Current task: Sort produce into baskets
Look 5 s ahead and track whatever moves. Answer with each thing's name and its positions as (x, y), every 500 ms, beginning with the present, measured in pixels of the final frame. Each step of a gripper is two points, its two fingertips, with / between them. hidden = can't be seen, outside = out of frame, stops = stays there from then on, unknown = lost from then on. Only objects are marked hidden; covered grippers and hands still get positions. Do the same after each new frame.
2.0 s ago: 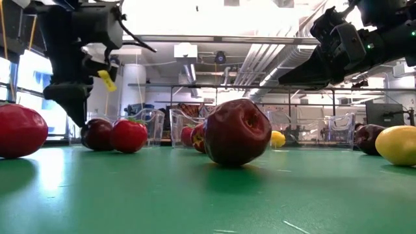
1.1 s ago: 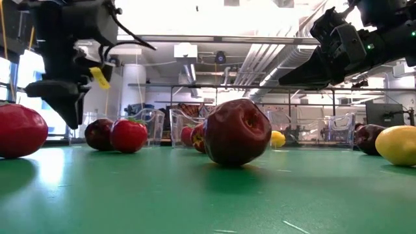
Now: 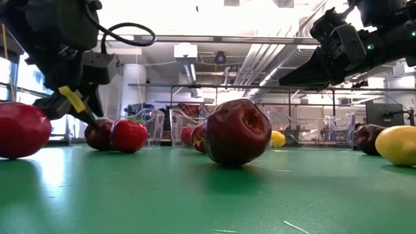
dark red apple: (102, 135) (102, 135) (103, 135) (106, 135) (99, 132) (80, 132) (83, 134) (92, 135) (87, 135) (80, 135) (74, 133)
large smooth red fruit: (16, 130) (9, 130) stops
robot's left gripper: (100, 118)/(95, 125) (98, 123)/(93, 130) (98, 125)/(95, 129) (98, 126)/(97, 129) (96, 119)/(96, 119) (100, 84)/(100, 84) (93, 95)/(91, 96) (106, 114)/(97, 114) (105, 124)/(90, 130) (102, 131)/(82, 135) (92, 145)/(68, 149)

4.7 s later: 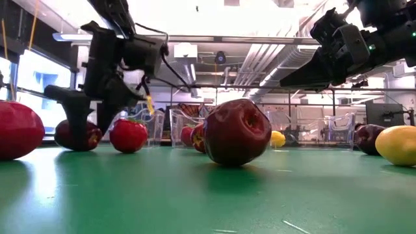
dark red apple: (78, 135) (72, 131) (65, 128) (73, 113) (91, 93) (102, 85) (102, 97) (104, 110) (106, 123) (107, 126) (104, 131)
robot's left gripper: (99, 137)/(78, 141) (86, 145)/(66, 148) (80, 140)/(61, 143) (90, 126)/(73, 128) (112, 102)/(101, 103) (116, 88)/(116, 90) (107, 104)/(114, 106) (110, 121)/(117, 123) (110, 129)/(118, 131) stops

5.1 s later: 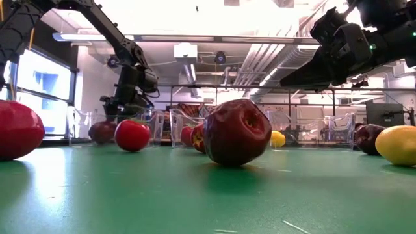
robot's left gripper: (110, 127)/(118, 131) (107, 121)/(113, 127) (114, 111)/(121, 116) (120, 116)/(123, 117) (152, 96)/(152, 96) (168, 63)/(168, 63) (163, 63)/(163, 63) (156, 64)/(156, 64) (156, 64)/(156, 64) (155, 67)/(155, 67) (155, 68)/(155, 68)
robot's right gripper: (281, 84)/(281, 84) (281, 84)/(281, 84) (281, 85)/(281, 85) (282, 87)/(282, 87) (282, 89)/(282, 89) (280, 85)/(280, 85) (270, 66)/(270, 66) (254, 84)/(255, 86) (214, 100)/(230, 102) (201, 123)/(220, 119) (196, 132)/(214, 127)

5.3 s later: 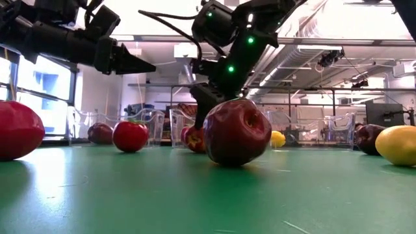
robot's left gripper: (155, 68)/(155, 68) (153, 77)/(153, 77) (162, 89)/(162, 89) (170, 107)/(171, 105) (169, 122)/(168, 121) (175, 121)/(175, 121) (176, 119)/(177, 120) (181, 113)/(184, 115) (181, 115)/(184, 116) (186, 128)/(191, 131) (188, 131)/(191, 135)
robot's right gripper: (199, 131)/(214, 123) (212, 113)/(222, 105) (226, 121)/(232, 114) (228, 127)/(228, 127) (218, 133)/(218, 133) (201, 127)/(201, 127) (223, 123)/(223, 123) (217, 128)/(217, 128) (213, 126)/(213, 126) stops

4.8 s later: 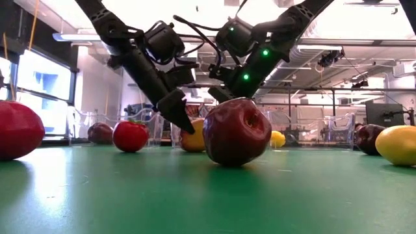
red tomato with green stem: (131, 135) (131, 135) (128, 135) (124, 135) (126, 135) (126, 135) (127, 135) (125, 135) (120, 135) stops
red and yellow apple: (198, 135) (196, 134) (186, 134) (173, 134) (165, 135) (165, 135) (165, 135) (165, 134) (169, 133) (175, 133) (185, 133)
robot's left gripper: (187, 132)/(191, 135) (187, 131)/(189, 136) (181, 115)/(182, 118) (170, 115)/(170, 119) (175, 99)/(176, 101) (163, 99)/(162, 100) (162, 116)/(161, 123) (160, 121)/(159, 126) (163, 131)/(154, 137) (167, 138)/(157, 143) (175, 137)/(169, 141)
robot's right gripper: (213, 126)/(213, 126) (214, 127)/(214, 127) (222, 113)/(222, 113) (224, 106)/(224, 106) (224, 107)/(224, 107) (225, 107)/(225, 107) (224, 107)/(224, 107) (224, 107)/(224, 107) (223, 108)/(223, 108) (223, 108)/(223, 108) (216, 118)/(216, 118)

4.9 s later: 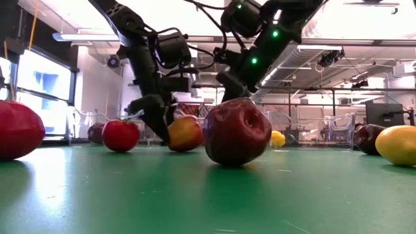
red and yellow apple: (185, 133) (187, 133) (185, 114) (162, 90) (139, 91) (136, 113) (137, 129) (138, 131) stops
robot's left gripper: (174, 137)/(167, 142) (175, 137)/(169, 141) (174, 116)/(169, 121) (154, 85)/(154, 90) (123, 89)/(127, 94) (128, 108)/(124, 115) (132, 123)/(124, 130) (131, 127)/(124, 134) (129, 126)/(122, 133) (131, 123)/(124, 132) (123, 115)/(114, 124)
robot's right gripper: (219, 113)/(220, 113) (212, 126)/(212, 126) (223, 113)/(223, 113) (225, 114)/(225, 114) (226, 115)/(226, 115) (224, 115)/(224, 115) (222, 115)/(222, 115) stops

